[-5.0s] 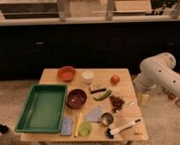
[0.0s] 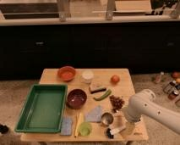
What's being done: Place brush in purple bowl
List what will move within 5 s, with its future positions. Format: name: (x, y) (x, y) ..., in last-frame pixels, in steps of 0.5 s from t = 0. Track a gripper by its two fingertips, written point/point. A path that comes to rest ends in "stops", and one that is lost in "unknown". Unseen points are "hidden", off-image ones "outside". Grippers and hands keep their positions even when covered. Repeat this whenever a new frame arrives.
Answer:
white dish brush with black bristles: (123, 129) (123, 127) (122, 125) (122, 123) (122, 121) (122, 119) (120, 116) (118, 113) (113, 111) (108, 108) (103, 106)
metal cup: (107, 119) (107, 118) (107, 117) (107, 116) (107, 115) (107, 114) (107, 113) (107, 113) (107, 115) stops
robot's right gripper: (128, 135)/(122, 114) (127, 135)/(122, 116) (126, 133)/(122, 119) (125, 128)/(123, 123) (124, 123)/(123, 121) (122, 121)/(121, 119) (119, 117)/(118, 115) (118, 114)/(118, 112) (112, 112)/(111, 110) (109, 110)/(109, 108) (103, 107)/(103, 105)

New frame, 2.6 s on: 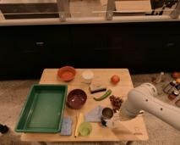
white dish brush with black bristles: (122, 119) (120, 116) (117, 113) (112, 110) (107, 108) (103, 105) (99, 103) (96, 101) (94, 98) (91, 96) (88, 93)
robot's right gripper: (122, 120)/(121, 118) (118, 117)/(117, 115) (117, 113)/(117, 111) (111, 111)/(110, 109) (108, 109)/(108, 107) (103, 106)/(102, 104) (100, 104)/(100, 102) (96, 102)/(95, 100) (93, 99)/(92, 97) (91, 96)/(90, 94) (88, 94)/(87, 93)

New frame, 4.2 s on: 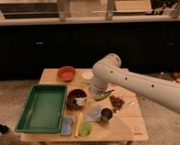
white dish brush with black bristles: (93, 97) (90, 95) (88, 93) (86, 92) (85, 91) (84, 91) (82, 92) (80, 94) (78, 95) (76, 96) (76, 96)
robot's right gripper: (92, 98)/(92, 96) (90, 95)/(90, 93) (88, 93)/(87, 92) (86, 93)/(85, 91) (85, 92)/(84, 90) (84, 91)/(84, 90) (82, 93)/(82, 91) (80, 95)/(79, 93) (78, 96)/(77, 95) (76, 97)/(75, 95) (76, 99)/(74, 93)

